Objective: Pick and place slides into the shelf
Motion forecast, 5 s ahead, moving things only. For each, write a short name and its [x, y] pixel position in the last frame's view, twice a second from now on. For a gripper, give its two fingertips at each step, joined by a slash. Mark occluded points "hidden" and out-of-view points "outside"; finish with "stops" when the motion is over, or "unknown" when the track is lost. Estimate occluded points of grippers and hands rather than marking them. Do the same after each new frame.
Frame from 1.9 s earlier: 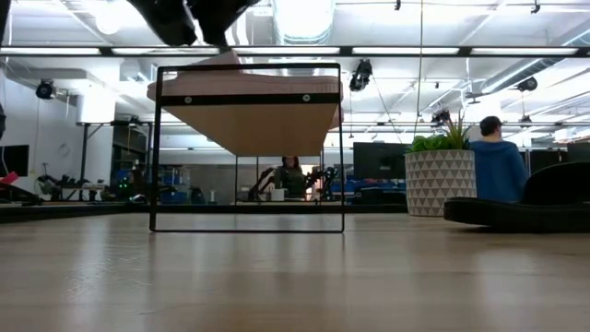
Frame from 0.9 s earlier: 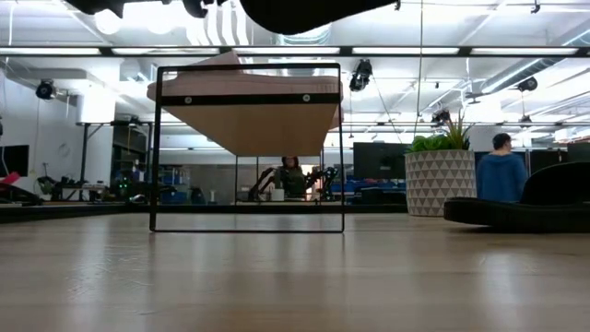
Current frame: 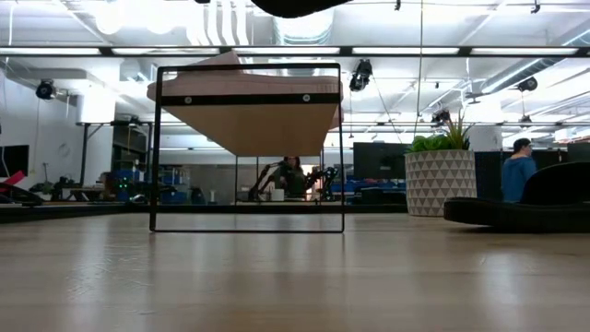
black slide sandal: [300, 2] [289, 0] hidden [312, 3] [307, 1] [300, 0] hidden hidden hidden [301, 7] [308, 5]

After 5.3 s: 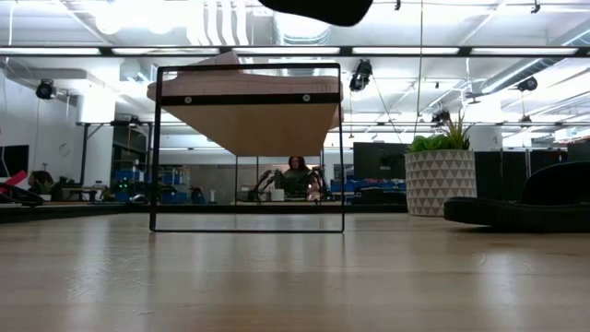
black slide sandal: [313, 3] [337, 2] [339, 2] [340, 3] [341, 6] hidden hidden hidden hidden [229, 5] [245, 6]
robot's left gripper: outside outside outside outside outside outside outside outside outside outside [240, 8]/[240, 13]

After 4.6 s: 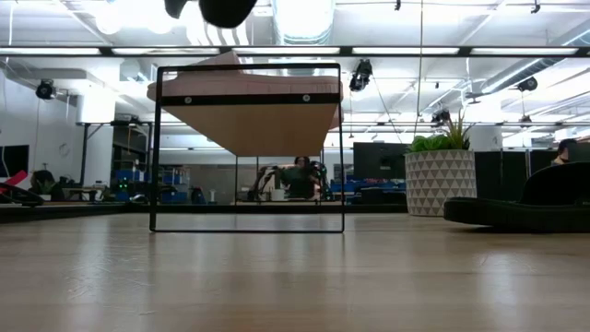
black slide sandal: [229, 5] [249, 6] [272, 6] [287, 5] [285, 7] [278, 12] [275, 23] [279, 41] [282, 67] [286, 100] [287, 119]
robot's left gripper: outside [243, 10]/[243, 15] [264, 9]/[264, 14] [276, 6]/[275, 10] [273, 7]/[273, 12] outside outside outside outside stops
robot's right gripper: outside outside outside outside outside outside outside [300, 1]/[300, 1] [312, 53]/[312, 53] [308, 86]/[308, 86] [311, 109]/[311, 109]

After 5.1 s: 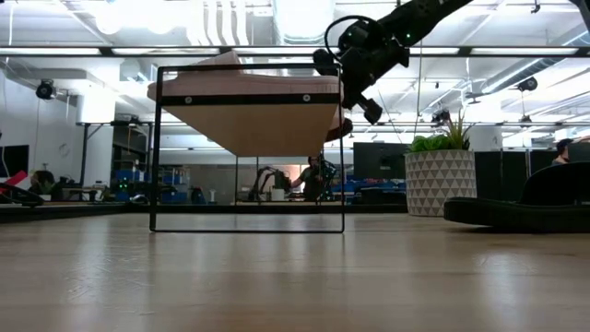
robot's right gripper: [314, 112]/[313, 112] [316, 113]/[312, 109] [320, 113]/[313, 108] [322, 98]/[317, 97] [325, 99]/[319, 99] [343, 101]/[336, 101] [352, 99]/[347, 94] [352, 117]/[346, 105] [339, 135]/[334, 121] [334, 135]/[332, 127] [331, 129]/[330, 127]

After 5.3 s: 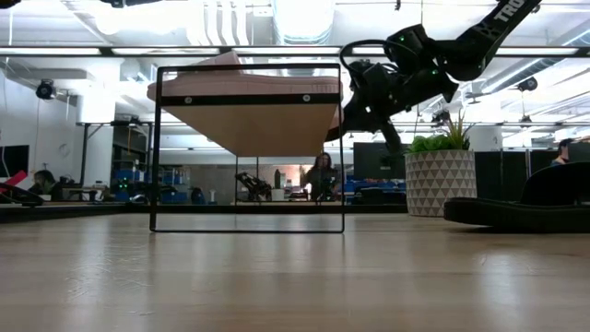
robot's right gripper: [329, 126]/[328, 124] [335, 138]/[330, 127] [347, 129]/[340, 116] [363, 95]/[361, 91] [360, 98]/[360, 100] [371, 62]/[373, 69] [401, 59]/[405, 70] [452, 95]/[463, 98] [523, 147]/[529, 139] [521, 137]/[530, 129] [564, 153]/[575, 145]

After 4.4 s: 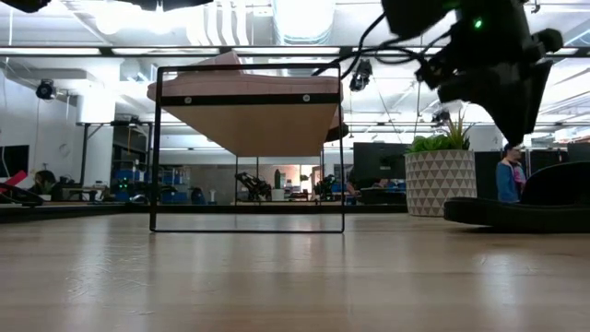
black slide sandal: [538, 203] [538, 203] [538, 203] [527, 175] [516, 148] [464, 87] [418, 47] [404, 40] [401, 39] [396, 37] [385, 31]
robot's right gripper: [519, 142]/[527, 134] [569, 146]/[579, 137] [581, 179]/outside outside [581, 164]/[581, 164] [476, 76]/[477, 76] [435, 49]/[435, 49] [419, 52]/[419, 52] [417, 51]/[417, 51] [414, 51]/[414, 51] [399, 35]/[399, 35]

